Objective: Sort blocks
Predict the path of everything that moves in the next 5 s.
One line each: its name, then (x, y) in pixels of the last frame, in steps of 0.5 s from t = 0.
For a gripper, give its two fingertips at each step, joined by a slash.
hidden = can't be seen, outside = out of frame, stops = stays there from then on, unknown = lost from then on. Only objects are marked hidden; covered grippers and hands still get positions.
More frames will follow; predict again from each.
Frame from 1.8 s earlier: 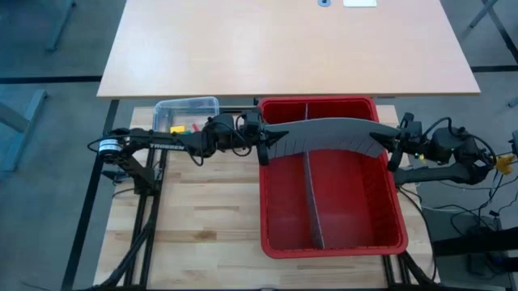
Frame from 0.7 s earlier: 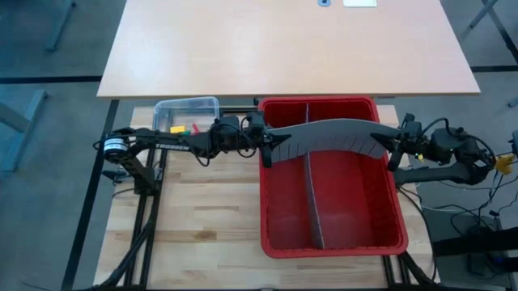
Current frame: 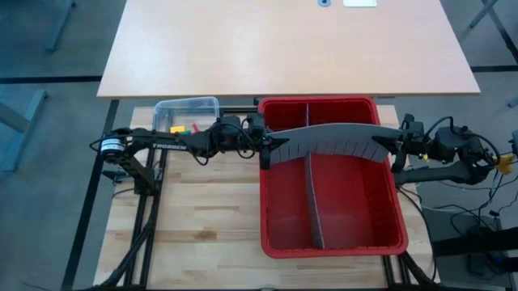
gray slotted divider: (332, 141) (330, 139) (329, 141) (330, 140) (330, 139) (329, 142) (328, 148) (327, 152) (327, 156) (326, 159) (326, 160)
red plastic bin: (329, 176) (329, 176) (328, 177) (328, 177) (329, 177) (330, 177) (330, 181) (330, 184) (329, 186) stops
long gray divider: (312, 179) (312, 179) (311, 180) (311, 180) (312, 180) (312, 180) (312, 183) (312, 186) (312, 188) stops
robot's left gripper: (290, 140)/(290, 140) (288, 139)/(288, 139) (288, 140)/(288, 140) (288, 141)/(288, 141) (288, 141)/(288, 141) (287, 144)/(287, 144) (283, 148)/(283, 148) (276, 156)/(276, 156) (274, 157)/(274, 157) (272, 152)/(272, 156) (271, 140)/(271, 146)
robot's right gripper: (372, 137)/(372, 137) (370, 136)/(370, 136) (369, 139)/(369, 139) (370, 136)/(370, 136) (371, 134)/(371, 134) (369, 138)/(369, 138) (368, 145)/(368, 145) (368, 155)/(368, 155) (369, 160)/(369, 160) (369, 168)/(369, 160) (387, 158)/(383, 147)

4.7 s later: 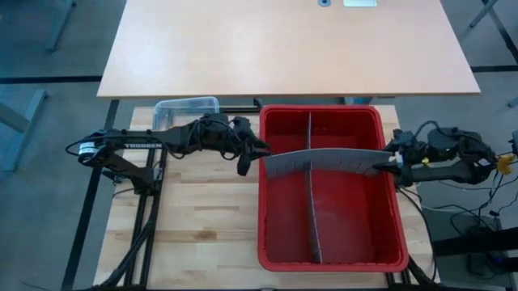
robot's left gripper: (270, 147)/(271, 152) (271, 133)/(272, 140) (277, 137)/(277, 138) (280, 140)/(280, 140) stops
robot's right gripper: (372, 167)/(371, 157) (392, 146)/(390, 136) (375, 137)/(375, 137) (359, 132)/(359, 132) (359, 128)/(359, 128) (363, 131)/(363, 131) (353, 134)/(353, 134) (366, 112)/(366, 112) (371, 107)/(371, 107) (374, 105)/(374, 105) (365, 103)/(365, 103)

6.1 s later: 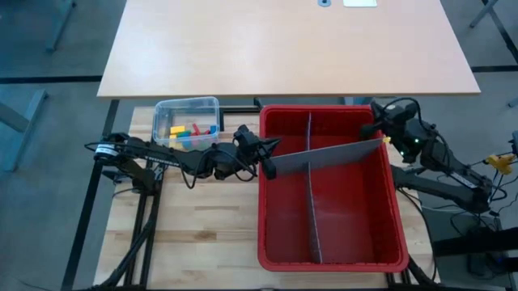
robot's left gripper: (281, 138)/(281, 138) (286, 155)/(286, 155) (280, 148)/(281, 151) (270, 154)/(272, 161) stops
robot's right gripper: (371, 104)/(371, 104) (366, 104)/(366, 104) (374, 103)/(374, 103) (373, 106)/(373, 106) (391, 130)/(391, 130) (395, 154)/(398, 146) (383, 151)/(387, 142) (377, 150)/(381, 141) (380, 147)/(384, 137) (378, 146)/(383, 137) (377, 143)/(380, 139)

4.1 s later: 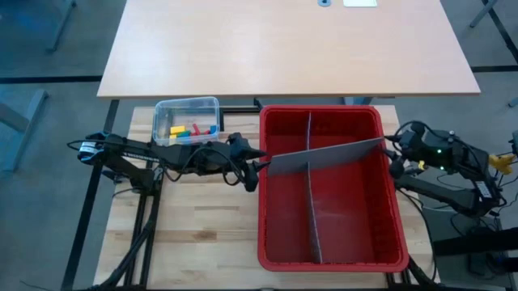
gray slotted divider: (323, 157) (323, 157) (321, 157) (317, 159) (313, 161) (311, 163) (311, 164) (312, 166) (315, 168) (319, 169) (321, 170)
red plastic bin: (329, 188) (329, 188) (326, 189) (315, 192) (308, 194) (305, 195) (305, 195) (306, 195) (309, 197) stops
long gray divider: (312, 191) (312, 191) (309, 191) (299, 191) (293, 192) (290, 193) (290, 193) (291, 194) (294, 194) (298, 195) (299, 196)
robot's right gripper: (378, 148)/(383, 139) (378, 146)/(383, 137) (378, 142)/(380, 139) (373, 148)/(373, 148) (369, 152)/(369, 152) (367, 158)/(367, 157) (367, 161)/(367, 161) (368, 164)/(368, 164) (373, 165)/(373, 165) (382, 170)/(382, 170) (384, 176)/(384, 176)

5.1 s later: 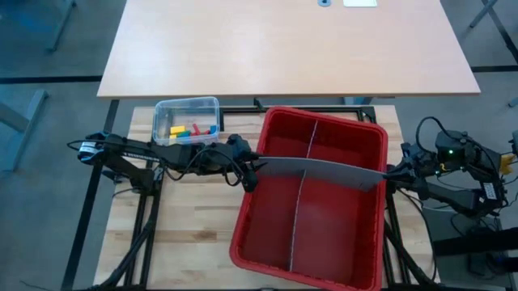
robot's left gripper: (265, 157)/(267, 162) (264, 157)/(267, 162) (264, 157)/(267, 163) (258, 151)/(261, 157) (272, 145)/(273, 146) (284, 151)/(284, 151) (284, 159)/(284, 159) (285, 153)/(285, 153) (285, 151)/(285, 151) (286, 158)/(286, 158) (286, 173)/(286, 173)
robot's right gripper: (384, 177)/(384, 177) (386, 180)/(386, 180) (385, 179)/(385, 179) (385, 169)/(383, 163) (383, 145)/(383, 145) (380, 144)/(380, 144) (378, 145)/(378, 145) (378, 145)/(378, 145) (373, 147)/(373, 147) (366, 151)/(366, 151) (358, 151)/(358, 151)

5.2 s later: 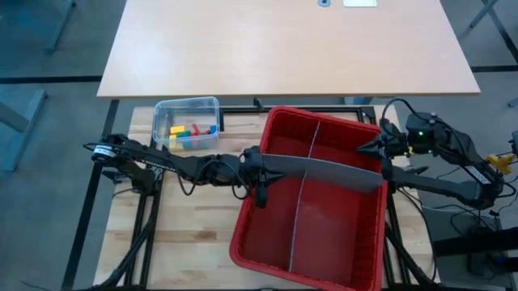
robot's left gripper: (286, 174)/(286, 174) (284, 176)/(284, 176) (280, 179)/(280, 179) (280, 178)/(280, 178) (281, 176)/(281, 176) (281, 176)/(281, 176) (281, 172)/(281, 172) (285, 154)/(285, 154) stops
robot's right gripper: (356, 151)/(356, 151) (351, 153)/(351, 153) (350, 154)/(350, 154) (350, 155)/(350, 155) (347, 155)/(347, 155) (361, 133)/(361, 133) (376, 132)/(376, 132) (368, 138)/(368, 138) (368, 138)/(368, 138) (367, 139)/(367, 139) (364, 145)/(364, 145)

